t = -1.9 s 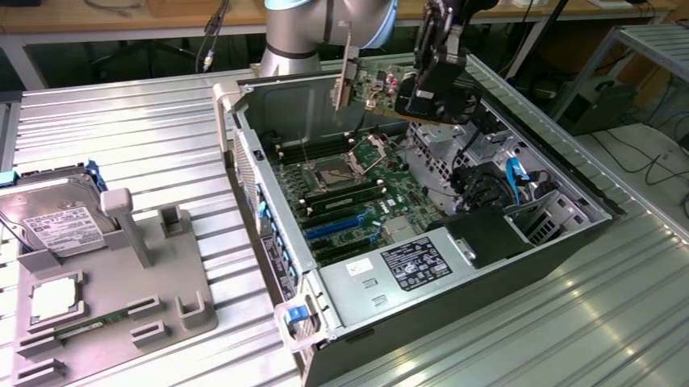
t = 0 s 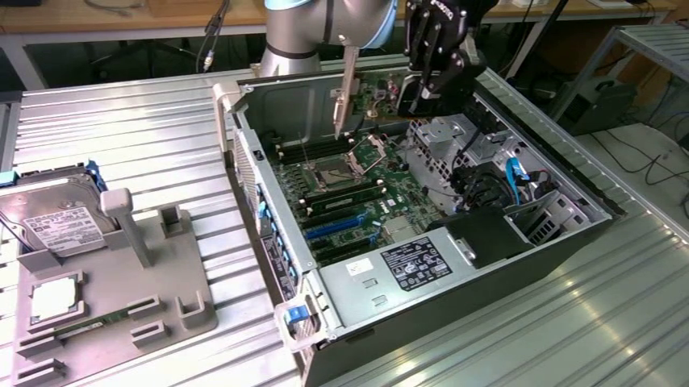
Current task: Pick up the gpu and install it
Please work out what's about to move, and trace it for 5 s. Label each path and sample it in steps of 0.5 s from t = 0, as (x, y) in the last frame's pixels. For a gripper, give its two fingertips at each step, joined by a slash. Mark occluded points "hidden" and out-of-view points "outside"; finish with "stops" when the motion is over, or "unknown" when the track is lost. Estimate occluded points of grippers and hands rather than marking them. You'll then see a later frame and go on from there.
graphics card with fan: (405, 95) (404, 96) (404, 97) (404, 97) (402, 100) (393, 107) (385, 114) (382, 119) (379, 125) (377, 130) (372, 135)
gripper: (411, 99)/(418, 109) (411, 99)/(419, 109) (410, 99)/(419, 109) (410, 99)/(419, 109) (407, 104)/(415, 114) (395, 112)/(403, 122) (388, 116)/(396, 126) (386, 122)/(394, 132) (385, 128)/(391, 138) (380, 133)/(386, 143) (376, 137)/(383, 147)

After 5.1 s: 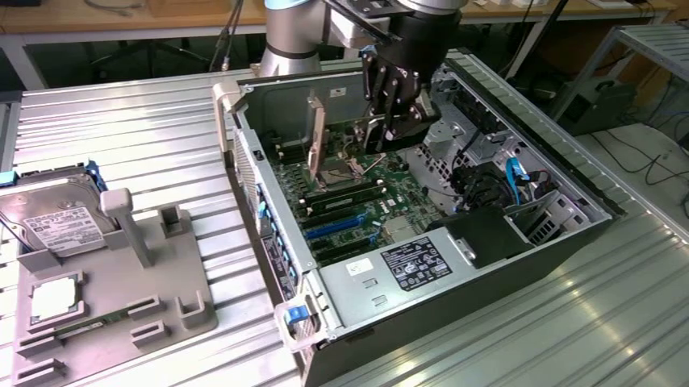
graphics card with fan: (371, 137) (369, 140) (365, 145) (362, 148) (359, 152) (355, 156) (353, 160) (351, 164) (350, 168) (348, 172) (346, 175)
gripper: (376, 138)/(383, 148) (374, 142)/(381, 152) (370, 146)/(377, 156) (365, 150)/(372, 160) (364, 152)/(370, 162) (363, 156)/(369, 166) (362, 159)/(368, 169) (358, 163)/(364, 173) (356, 167)/(362, 177) (355, 170)/(361, 180) (353, 174)/(359, 183)

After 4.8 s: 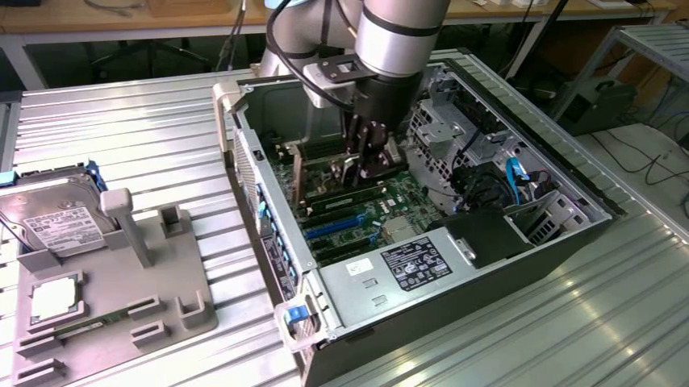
graphics card with fan: (347, 174) (345, 177) (343, 181) (341, 185) (340, 190) (340, 194) (339, 198) (338, 201) (337, 205) stops
gripper: (354, 172)/(360, 182) (353, 176)/(359, 186) (350, 180)/(356, 190) (349, 183)/(355, 193) (349, 187)/(355, 197) (349, 191)/(354, 200) (346, 194)/(352, 204) (346, 198)/(351, 208) (345, 200)/(350, 210) stops

